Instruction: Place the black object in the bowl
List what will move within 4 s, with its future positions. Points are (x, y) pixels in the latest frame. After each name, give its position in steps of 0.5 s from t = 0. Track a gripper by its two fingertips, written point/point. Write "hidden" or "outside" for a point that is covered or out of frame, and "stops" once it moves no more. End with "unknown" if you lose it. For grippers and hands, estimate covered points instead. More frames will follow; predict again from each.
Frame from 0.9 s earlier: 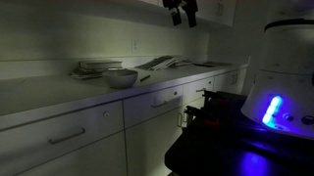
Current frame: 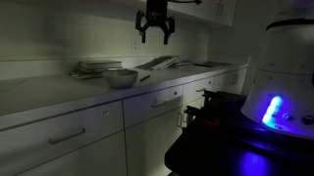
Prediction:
black pen: (145, 78) (145, 78) (145, 78) (145, 78) (145, 78) (145, 78) (144, 77) (136, 64) (122, 61)
gripper: (164, 45)/(144, 43) (160, 55)/(143, 54) (158, 65)/(145, 64) (148, 74)/(137, 73) (147, 77)/(139, 76) (146, 79)/(141, 78) (144, 78)/(143, 78) (138, 62)/(136, 62) (120, 60)/(118, 60)

